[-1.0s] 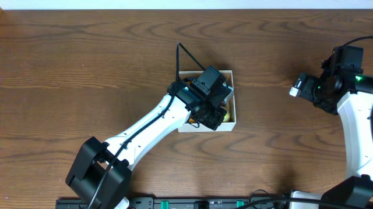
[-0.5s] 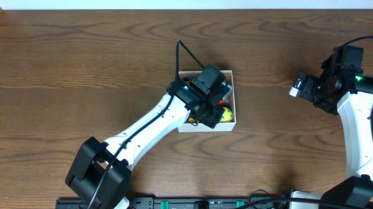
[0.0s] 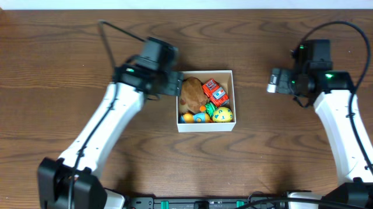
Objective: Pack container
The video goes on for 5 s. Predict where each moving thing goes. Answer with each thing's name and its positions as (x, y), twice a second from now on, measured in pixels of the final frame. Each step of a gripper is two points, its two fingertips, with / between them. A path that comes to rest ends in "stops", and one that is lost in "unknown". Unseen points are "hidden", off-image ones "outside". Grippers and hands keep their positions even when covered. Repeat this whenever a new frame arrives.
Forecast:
robot's left gripper: (160, 79)/(181, 83) (124, 76)/(153, 74) (104, 96)/(137, 95) (99, 130)/(131, 126) (98, 130)/(130, 126) (98, 130)/(130, 125) (98, 130)/(130, 126) (98, 130)/(130, 126) (97, 130)/(129, 126) (96, 133)/(127, 129) (91, 118)/(122, 114)
robot's right gripper: (271, 80)/(301, 84) (265, 69)/(296, 71) (285, 92)/(320, 99) (283, 125)/(316, 132) (282, 129)/(314, 137) (274, 125)/(305, 126) (270, 117)/(301, 116) (267, 118)/(298, 116) stops

